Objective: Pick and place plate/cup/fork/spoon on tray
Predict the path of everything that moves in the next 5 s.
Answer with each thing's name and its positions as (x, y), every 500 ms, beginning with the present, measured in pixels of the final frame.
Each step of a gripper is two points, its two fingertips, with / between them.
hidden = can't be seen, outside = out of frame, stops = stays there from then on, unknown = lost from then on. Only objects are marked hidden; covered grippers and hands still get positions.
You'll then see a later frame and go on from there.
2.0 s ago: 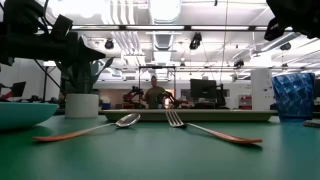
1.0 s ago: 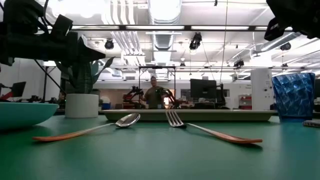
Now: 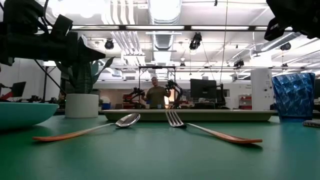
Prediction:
robot's left gripper: (104, 56)/(104, 56) (104, 56)/(104, 56) (105, 54)/(105, 54) (107, 51)/(107, 51) (111, 52)/(111, 52) (117, 46)/(117, 46) (127, 34)/(127, 34) (132, 23)/(132, 23) (102, 70)/(102, 70) (13, 93)/(13, 93) outside
robot's right gripper: (267, 3)/(266, 3) (267, 3)/(266, 3) (267, 3)/(266, 3) (267, 2)/(267, 2) (266, 4)/(266, 4) (266, 7)/(266, 8) outside outside outside outside outside

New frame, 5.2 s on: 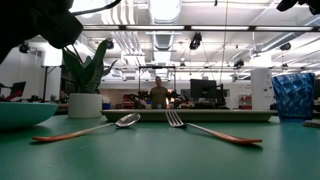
teal plate: (21, 115) (21, 115) (21, 115) (21, 115) (21, 115) (23, 112) (25, 95) (29, 84) (50, 64) (74, 41) (106, 41)
robot's left gripper: outside outside outside outside outside outside outside (8, 64)/(8, 64) (42, 36)/(42, 36) outside outside

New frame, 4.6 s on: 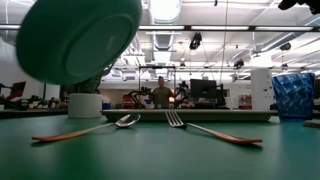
teal plate: (79, 36) (113, 42) (147, 48) (169, 64) (174, 83) (180, 86) (176, 93) (166, 102) (158, 106) stops
robot's left gripper: outside outside (176, 14)/(176, 14) (184, 52)/(184, 52) (185, 79)/(185, 79) (185, 80)/(185, 80) (160, 95)/(160, 95) (148, 101)/(148, 101) (146, 106)/(146, 106) (149, 107)/(149, 107) (150, 107)/(150, 107)

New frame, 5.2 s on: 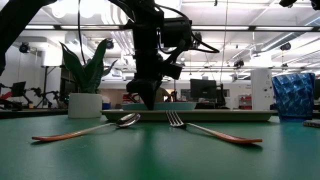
robot's left gripper: (151, 107)/(151, 108) (151, 106)/(150, 107) (149, 95)/(148, 96) (174, 81)/(174, 81) (156, 105)/(156, 105) (169, 58)/(170, 58) (151, 10)/(151, 10) (120, 29)/(120, 29) (102, 17)/(102, 16) (95, 24)/(95, 24) (94, 15)/(93, 15)
robot's right gripper: outside outside outside outside outside outside outside outside (184, 2)/(184, 2) (156, 5)/(156, 5) outside

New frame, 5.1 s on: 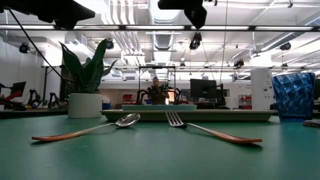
fork with wooden handle: (212, 130) (212, 130) (212, 130) (212, 130) (212, 130) (212, 130) (213, 130) (218, 124) (211, 67) (199, 66) (205, 74)
robot's left gripper: (94, 14)/(93, 14) (94, 16)/(94, 16) (94, 20)/(93, 20) (93, 24)/(93, 24) stops
robot's right gripper: outside (163, 28)/(163, 28) (182, 84)/(182, 84) (195, 89)/(195, 89) (185, 103)/(190, 104) (180, 120)/(195, 120) (186, 129)/(195, 128) (187, 121)/(188, 121) (186, 67)/(186, 67) (187, 64)/(187, 64) (197, 74)/(197, 74)

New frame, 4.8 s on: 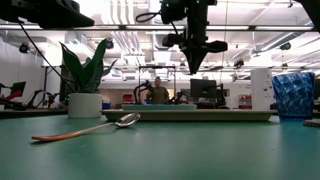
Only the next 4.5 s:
fork with wooden handle: (202, 71) (210, 80) (217, 87) (218, 91) (219, 96) (223, 102) (230, 107) (235, 111) stops
robot's right gripper: (195, 71)/(195, 71) (203, 81)/(203, 81) (210, 87)/(210, 87) (215, 90)/(215, 90) (216, 95)/(216, 95) (222, 102)/(222, 102) (232, 109)/(232, 109) (236, 114)/(236, 114) stops

